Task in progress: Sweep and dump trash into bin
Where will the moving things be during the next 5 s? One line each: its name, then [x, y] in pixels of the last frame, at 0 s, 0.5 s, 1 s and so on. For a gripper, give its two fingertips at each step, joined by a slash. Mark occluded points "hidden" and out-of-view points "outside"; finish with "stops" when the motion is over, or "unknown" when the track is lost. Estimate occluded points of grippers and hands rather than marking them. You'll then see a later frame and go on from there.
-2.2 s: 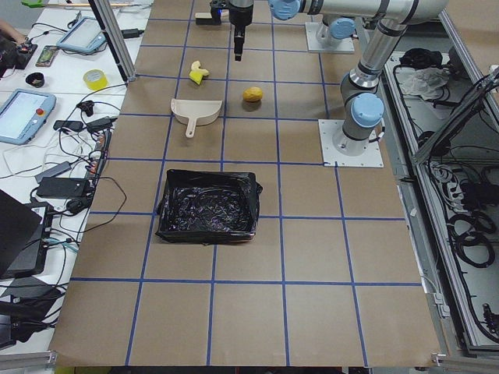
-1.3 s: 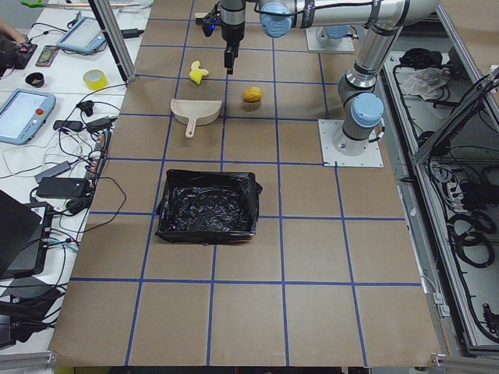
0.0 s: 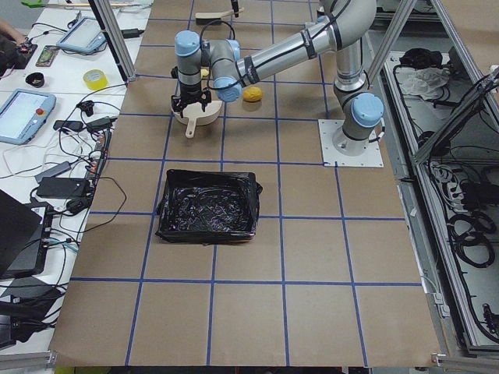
beige dustpan: [196, 113] [196, 113] [195, 113] [193, 113] [192, 113] [194, 111] [196, 109] [197, 109] [200, 109] [204, 109] [214, 112]
hand brush with black bristles: [212, 17] [212, 17] [210, 21] [205, 36] [201, 51] [200, 63] [200, 75] [200, 87] [202, 81] [206, 69] [233, 69]
curved croissant: [199, 69] hidden hidden hidden hidden hidden hidden [184, 101] hidden hidden hidden
robot's left gripper: [183, 117]/[203, 112] [177, 125]/[197, 124] [179, 129]/[198, 128] [182, 129]/[197, 129] [189, 130]/[196, 130] [190, 127]/[198, 127] [192, 125]/[200, 125] [193, 126]/[201, 125] [195, 124]/[202, 124] [197, 126]/[205, 125] [206, 134]/[213, 134]
robot's right gripper: [237, 19]/[235, 11] [237, 17]/[236, 13] [234, 13]/[234, 10] [233, 28]/[233, 25] [226, 52]/[226, 48] [224, 70]/[224, 66] [226, 80]/[226, 77] [226, 95]/[227, 91] [225, 97]/[226, 94] [228, 75]/[228, 71] [261, 55]/[262, 51]

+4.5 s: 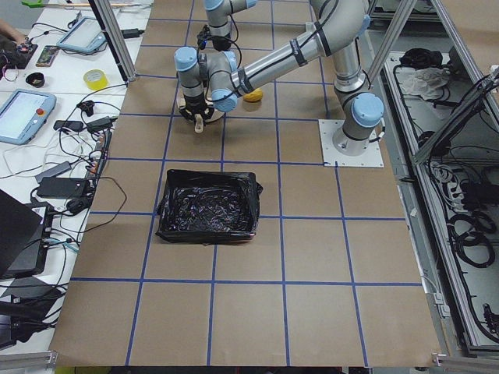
beige dustpan: [203, 109] [213, 112] [223, 114] [230, 116] [234, 117] [238, 118] [237, 118] [235, 118] [232, 117] [229, 116] [227, 117]
hand brush with black bristles: [205, 69] [233, 69] [260, 69] [270, 72] [259, 80] [249, 88] [246, 92] [243, 96] [231, 77] [216, 50] [202, 23]
orange-yellow potato-shaped lump: [252, 94] hidden hidden hidden hidden [248, 102] [247, 107] [245, 113] [243, 115] stops
robot's left gripper: [197, 125]/[205, 125] [205, 134]/[213, 133] [218, 133]/[226, 133] [227, 130]/[235, 130] [232, 134]/[239, 134] [233, 136]/[240, 136] [232, 136]/[239, 136] [229, 135]/[237, 136] [228, 136]/[235, 136] [227, 137]/[235, 137] [227, 140]/[235, 140]
robot's right gripper: [227, 75]/[228, 72] [260, 56]/[260, 52] [294, 65]/[296, 60] [300, 82]/[302, 78] [292, 91]/[294, 87] [280, 100]/[281, 96] [275, 105]/[275, 102] [273, 102]/[272, 99] [265, 81]/[265, 77] [237, 48]/[237, 45] [226, 23]/[227, 20]

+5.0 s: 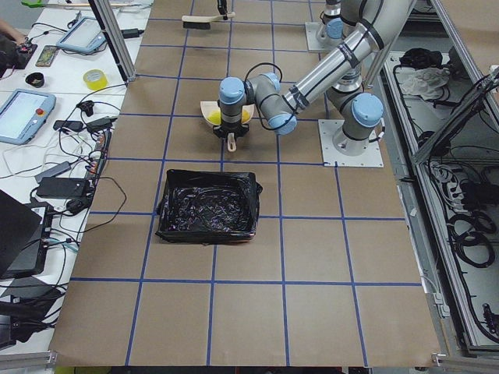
beige dustpan: [227, 117] [221, 122] [214, 132] [216, 162] [221, 197] [219, 204] [215, 199] [206, 176] [197, 152] [191, 128] [190, 109]
yellow sponge piece: [217, 118] [213, 125] [207, 135] [206, 165] [207, 198] [198, 201] [194, 206] [199, 213] [204, 219] [207, 224] [207, 224]
curved croissant: [218, 114] [214, 121] [206, 131] [206, 161] [207, 194] [200, 197] [195, 199] [194, 201] stops
orange-yellow potato-shaped lump: [239, 116] hidden hidden hidden [240, 184] [229, 190] [223, 194] [226, 193] [229, 193] stops
robot's left gripper: [227, 141]/[235, 140] [226, 149]/[234, 148] [223, 160]/[231, 158] [229, 190]/[239, 187] [229, 223]/[239, 219] [225, 233]/[236, 229] [214, 211]/[226, 208] [202, 194]/[213, 193] [187, 177]/[198, 178] [182, 148]/[191, 149] [188, 128]/[195, 128]
robot's right gripper: [226, 21]/[227, 18] [228, 13]/[228, 10] [232, 16]/[232, 13] [233, 17]/[233, 14] [231, 17]/[231, 9] [229, 2]/outside outside outside outside stops

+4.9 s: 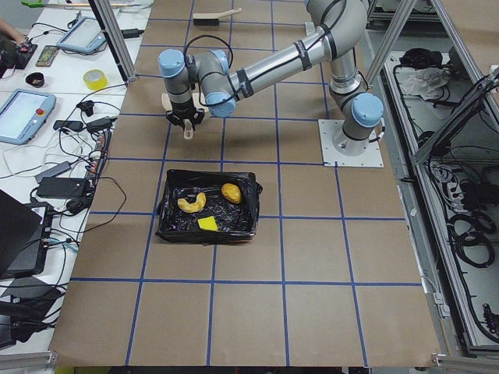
beige dustpan: [189, 108] [192, 110] [194, 112] [196, 113] stops
robot's left gripper: [187, 129]/[195, 129] [188, 129]/[195, 128] [189, 130]/[197, 130] [191, 132]/[198, 131] [191, 130]/[199, 130] [188, 125]/[203, 124] [187, 105]/[208, 102] [203, 83]/[221, 73] [225, 68]/[235, 53] [235, 58]/[239, 42] [237, 57]/[241, 41]

